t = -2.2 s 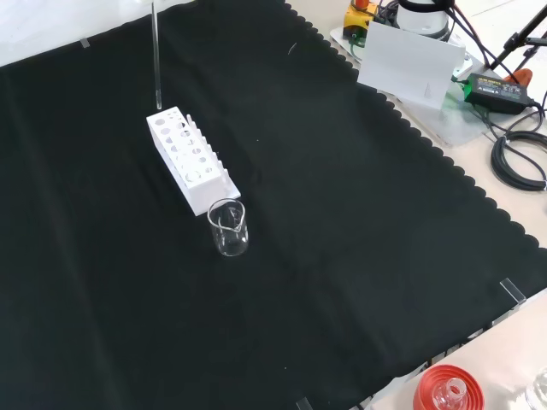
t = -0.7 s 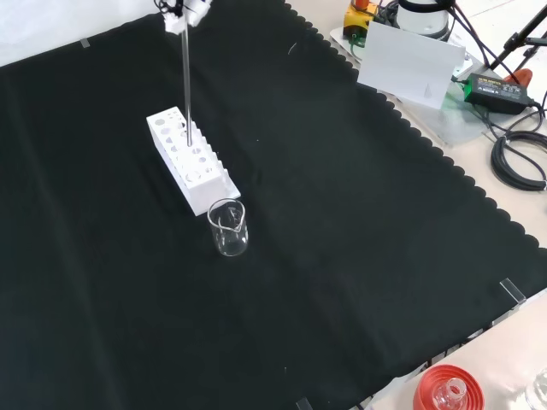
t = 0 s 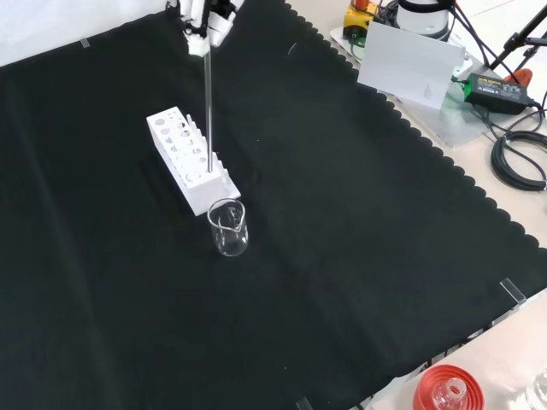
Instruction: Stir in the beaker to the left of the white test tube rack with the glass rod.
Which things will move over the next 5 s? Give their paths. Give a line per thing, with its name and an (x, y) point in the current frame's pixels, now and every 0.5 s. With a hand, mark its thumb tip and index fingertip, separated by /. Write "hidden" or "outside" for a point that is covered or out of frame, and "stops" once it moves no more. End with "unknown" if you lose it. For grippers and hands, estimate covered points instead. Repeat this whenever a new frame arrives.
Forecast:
glass rod: (209, 104) (219, 120) (217, 130) (214, 141) (213, 156) (211, 170) (212, 177) (224, 180) (221, 186) (216, 185) (222, 177)
white five-fingered robot hand: (215, 42)/(200, 51) (224, 57)/(209, 67) (220, 71)/(206, 81) (216, 85)/(202, 96) (214, 103)/(200, 114) (212, 121)/(199, 132) (212, 129)/(200, 139) (224, 133)/(212, 144) (220, 139)/(209, 150) (216, 138)/(204, 148) (222, 130)/(211, 140)

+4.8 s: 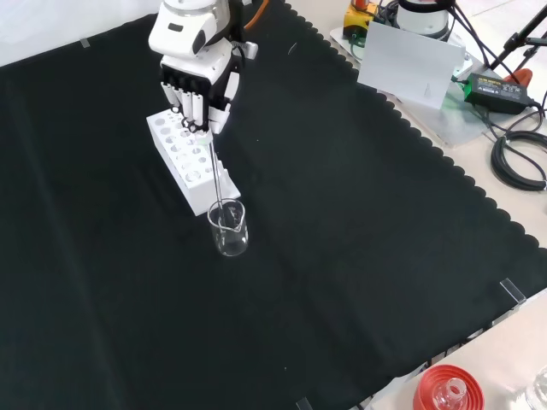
glass rod: (216, 178) (232, 175) (227, 191) (228, 194) (232, 189) (234, 185) (226, 183) (218, 181) (228, 178) (237, 184) (231, 192)
white five-fingered robot hand: (216, 130)/(204, 140) (232, 129)/(220, 139) (226, 145)/(214, 155) (226, 148)/(215, 159) (231, 143)/(220, 154) (233, 139)/(222, 150) (225, 136)/(214, 147) (217, 133)/(206, 144) (229, 130)/(218, 140) (238, 138)/(227, 149) (232, 146)/(221, 157)

